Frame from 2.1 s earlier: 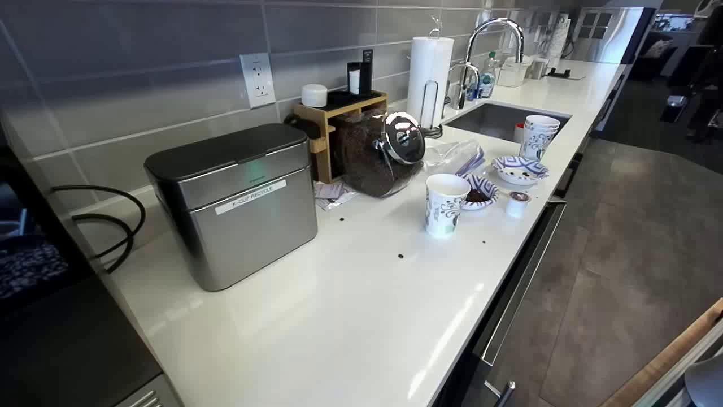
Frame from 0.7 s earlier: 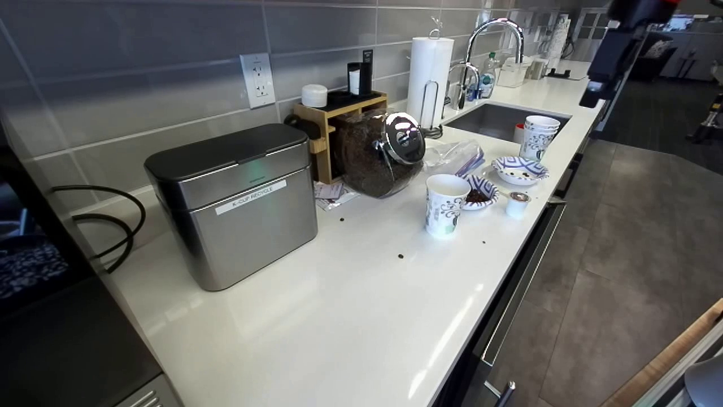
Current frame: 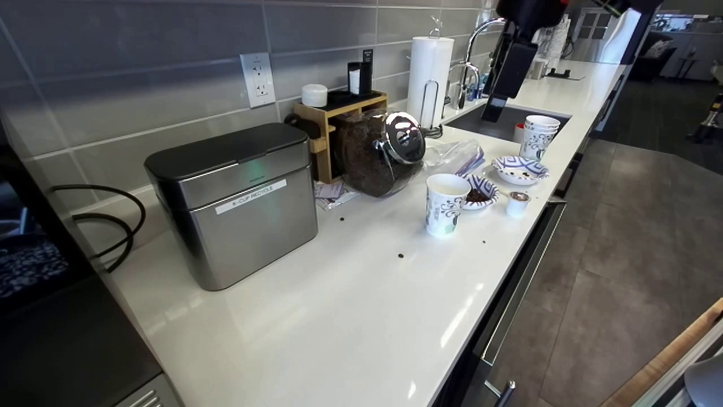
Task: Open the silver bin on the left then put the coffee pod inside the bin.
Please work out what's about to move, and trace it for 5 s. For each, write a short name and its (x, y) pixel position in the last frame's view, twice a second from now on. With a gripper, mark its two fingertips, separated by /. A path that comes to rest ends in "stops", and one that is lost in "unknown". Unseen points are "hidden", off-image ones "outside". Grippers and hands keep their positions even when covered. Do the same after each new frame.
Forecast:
gripper: (488, 95)/(488, 120) (489, 94)/(488, 118) (421, 130)/(423, 163) (360, 121)/(364, 160) (352, 125)/(356, 164) (327, 132)/(329, 174) (300, 120)/(302, 164) (273, 121)/(276, 167) (257, 123)/(261, 169) (249, 120)/(253, 167) (245, 120)/(249, 166)

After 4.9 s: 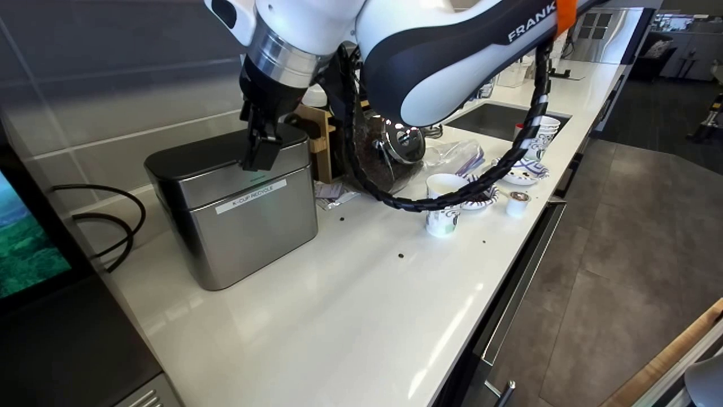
silver bin's hinged lid: (227, 150) (227, 150) (223, 141) (219, 131) (215, 121) (207, 117) (199, 112) (194, 109) stops
gripper: (245, 121)/(249, 167) (246, 119)/(249, 165) (245, 109)/(247, 156) (246, 93)/(246, 139) (241, 62)/(240, 109) (228, 37)/(225, 85) (216, 31)/(211, 79) (211, 28)/(205, 75) (209, 26)/(203, 73) (218, 31)/(206, 73) (247, 45)/(230, 82)

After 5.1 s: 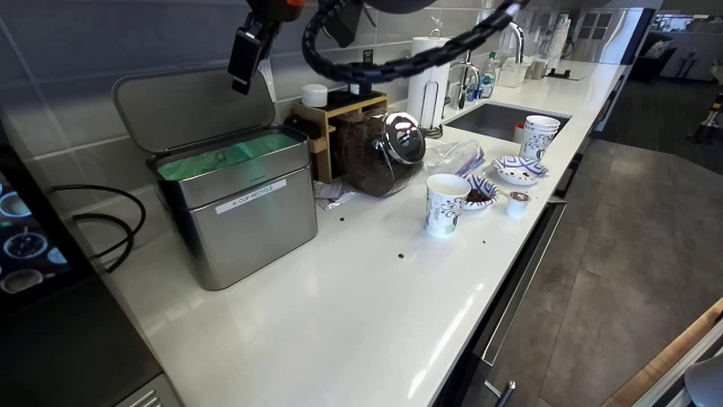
gripper: (259, 55)/(240, 89) (321, 87)/(298, 112) (400, 99)/(377, 119) (458, 122)/(433, 138) (474, 127)/(448, 143) (509, 131)/(476, 144) (549, 140)/(513, 150) (577, 151)/(539, 157) (569, 155)/(532, 158) (567, 181)/(531, 184) (549, 187)/(516, 190)

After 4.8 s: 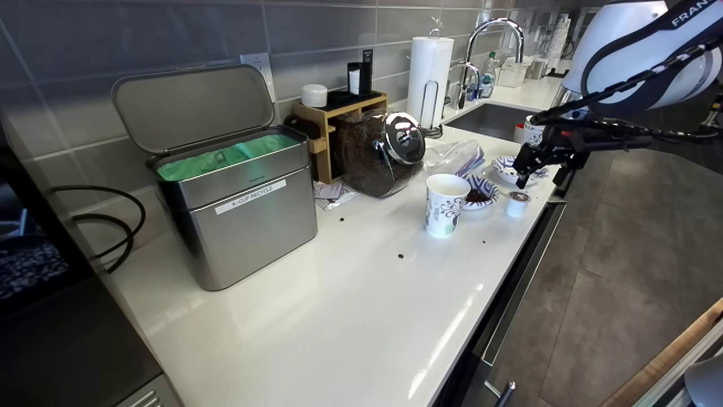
white coffee pod: (517, 203) (517, 203) (517, 203) (517, 203) (517, 203) (517, 203) (516, 203) (515, 198) (519, 184) (520, 150) (495, 120)
gripper: (555, 184)/(521, 187) (547, 192)/(514, 196) (541, 193)/(510, 198) (537, 195)/(508, 201) (533, 194)/(505, 201) (529, 196)/(504, 203) (522, 199)/(506, 204) (520, 196)/(504, 200) (525, 182)/(509, 186) (527, 146)/(512, 150) (501, 111)/(486, 115)

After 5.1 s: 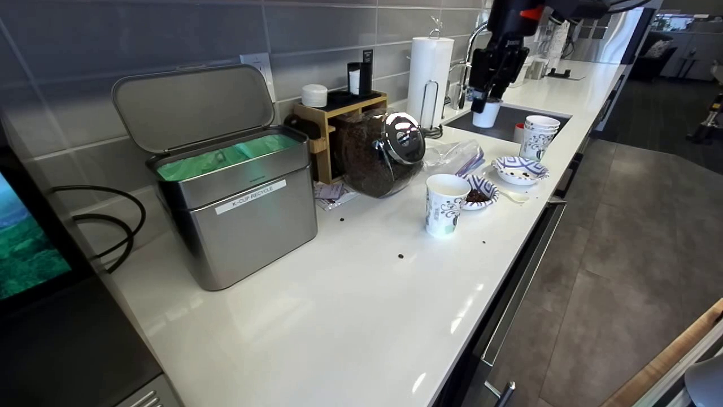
white coffee pod: (487, 113) (441, 107) (395, 101) (350, 96) (315, 97) (282, 98) (258, 103) hidden hidden hidden hidden
gripper: (491, 107)/(477, 111) (444, 93)/(430, 99) (398, 82)/(385, 89) (355, 85)/(343, 93) (320, 84)/(308, 90) (288, 88)/(275, 93) (265, 95)/(250, 100) (258, 93)/(235, 99) (264, 99)/(240, 105) (277, 105)/(255, 110) (295, 105)/(270, 108)

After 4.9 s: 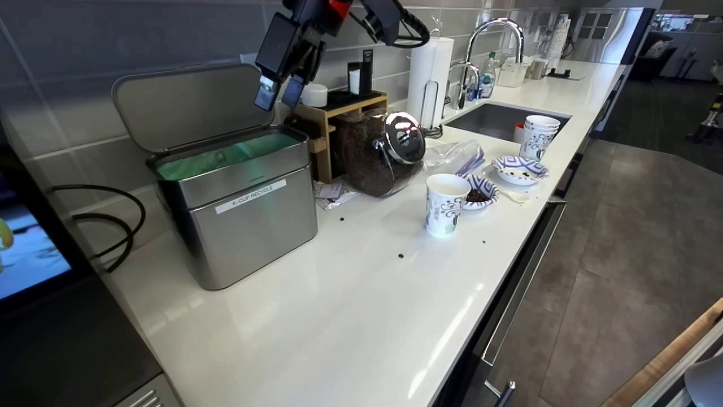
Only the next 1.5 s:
gripper: (287, 106)/(264, 109) (322, 107)/(293, 111) (365, 109)/(333, 114) (401, 86)/(371, 88)

